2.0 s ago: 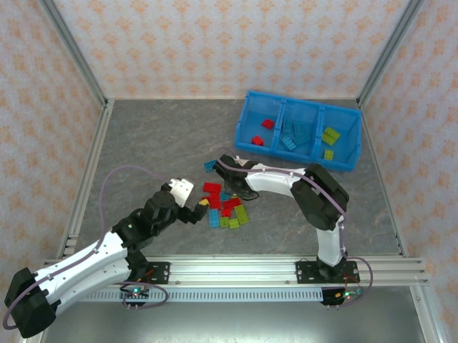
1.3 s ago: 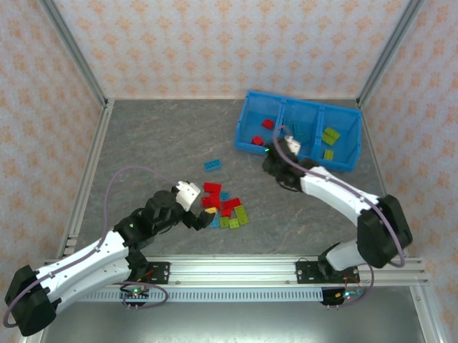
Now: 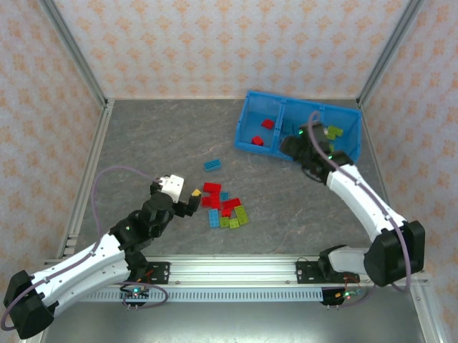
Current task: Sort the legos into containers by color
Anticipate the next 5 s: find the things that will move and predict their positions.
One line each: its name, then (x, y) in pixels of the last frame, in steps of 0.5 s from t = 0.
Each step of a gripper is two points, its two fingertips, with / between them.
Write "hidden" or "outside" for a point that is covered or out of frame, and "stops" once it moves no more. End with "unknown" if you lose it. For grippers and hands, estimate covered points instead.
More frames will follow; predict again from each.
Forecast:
green lego brick: (241, 214) (241, 214) (241, 214) hidden hidden hidden hidden (342, 145) stops
robot's left gripper: (169, 180)/(196, 190) (175, 182)/(200, 194) (177, 183)/(201, 195) (188, 185)/(209, 202) (196, 188)/(215, 206) (178, 182)/(203, 193) (167, 170)/(194, 169) (200, 165)/(222, 159) (201, 168)/(222, 162) (206, 167)/(220, 163) (270, 142)/(286, 142)
robot's right gripper: (288, 145)/(304, 154) (236, 212)/(251, 210) (237, 214)/(246, 213) (254, 194)/(260, 194) (323, 152)/(328, 157) (331, 126)/(342, 138) (282, 146)/(301, 155) (244, 183)/(264, 185) (241, 184)/(261, 186) (241, 179)/(262, 182) (285, 157)/(306, 166)

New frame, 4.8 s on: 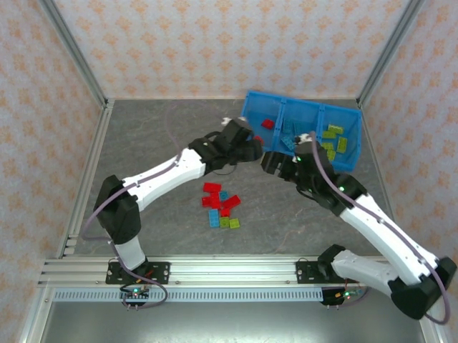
long red lego brick: (212, 187) (212, 187) (212, 187) (212, 187) (212, 187) hidden hidden hidden (258, 119) (257, 129) (257, 131)
robot's left gripper: (240, 150)/(256, 148) (288, 132)/(304, 133) (284, 128)/(307, 130) (216, 135)/(242, 137) (148, 176)/(176, 178) (140, 186)/(167, 187) (144, 186)/(172, 188) (179, 190)/(202, 206) (180, 191)/(203, 207) (171, 186)/(196, 199) (170, 186)/(195, 199)
robot's right gripper: (266, 158)/(289, 165) (295, 166)/(317, 177) (299, 171)/(320, 182) (265, 176)/(286, 182) (212, 185)/(234, 184) (199, 189)/(221, 188) (207, 187)/(221, 188) (231, 162)/(245, 165) (256, 108)/(273, 114) (239, 138)/(262, 140) (223, 204)/(246, 195)

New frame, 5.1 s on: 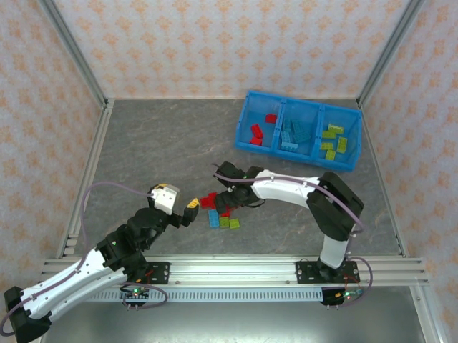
long red lego brick: (233, 204) (233, 205) (238, 205) (238, 204) hidden (255, 124) (254, 117) stops
robot's left gripper: (170, 186)/(195, 199) (170, 186)/(195, 199) (170, 186)/(195, 199) (170, 186)/(195, 199) (170, 186)/(195, 199) (170, 186)/(195, 199) (169, 187)/(195, 199) (172, 188)/(197, 201) (172, 188)/(197, 201) (176, 189)/(199, 204) (189, 195)/(209, 213)
robot's right gripper: (223, 207)/(245, 198) (221, 206)/(238, 200) (230, 203)/(250, 197) (235, 203)/(251, 201) (248, 145)/(263, 148) (252, 105)/(272, 109) (231, 148)/(253, 148) (220, 192)/(233, 191) (221, 196)/(234, 195) (227, 197)/(235, 196) (264, 158)/(271, 161)

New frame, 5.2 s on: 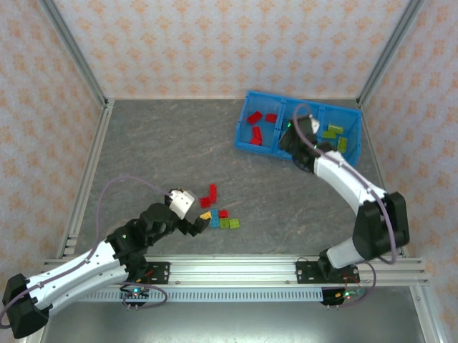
long red lego brick: (213, 193) (213, 193) (213, 193) (213, 193) hidden hidden hidden (261, 111) stops
robot's left gripper: (188, 194)/(209, 212) (183, 190)/(205, 206) (174, 188)/(199, 200) (169, 186)/(195, 196) (170, 186)/(196, 197) (179, 188)/(203, 202) (179, 187)/(202, 202) (180, 188)/(203, 202) (184, 182)/(211, 184) (196, 196)/(215, 196) (201, 202)/(209, 201)
robot's right gripper: (287, 140)/(293, 144) (294, 111)/(306, 119) (255, 143)/(272, 148) (206, 191)/(226, 191) (217, 192)/(224, 193) (239, 156)/(244, 157) (259, 111)/(268, 114) (258, 130)/(275, 134) (259, 172)/(280, 172) (256, 174)/(278, 174) (251, 177)/(272, 177)

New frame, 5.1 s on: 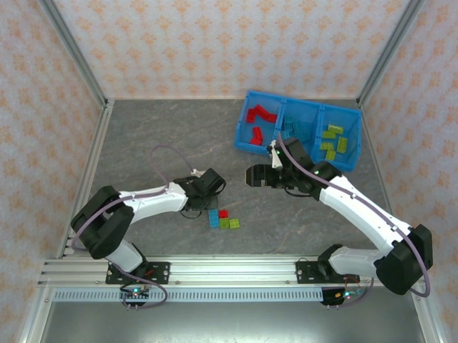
small red lego brick: (223, 214) (223, 214) (223, 214) (223, 214) hidden hidden hidden hidden hidden hidden (268, 128)
robot's left gripper: (204, 201)/(211, 201) (247, 140)/(254, 140) (251, 121)/(264, 123) (218, 136)/(232, 137) (171, 177)/(190, 181) (169, 184)/(192, 192) (170, 184)/(195, 193) (192, 189)/(213, 204) (189, 186)/(212, 200) (174, 183)/(199, 194) (173, 183)/(198, 193)
robot's right gripper: (249, 177)/(270, 177) (256, 168)/(277, 171) (270, 172)/(291, 176) (261, 177)/(284, 180) (216, 212)/(236, 209) (219, 212)/(230, 210) (222, 211)/(229, 210) (250, 175)/(256, 177) (260, 114)/(266, 117) (256, 116)/(273, 120) (232, 203)/(250, 200)

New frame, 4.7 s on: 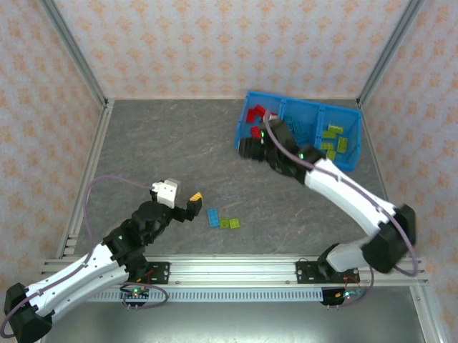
small green lego brick: (234, 223) (234, 223) hidden hidden hidden hidden (331, 134) stops
robot's right gripper: (245, 144)/(265, 145) (225, 225)/(242, 219) (226, 227)/(241, 219) (233, 225)/(241, 222) (284, 169)/(291, 171) (333, 135)/(339, 141) (318, 128)/(331, 141) (227, 195)/(245, 193) (217, 222)/(233, 218) (219, 221)/(231, 218) (223, 216)/(232, 214)

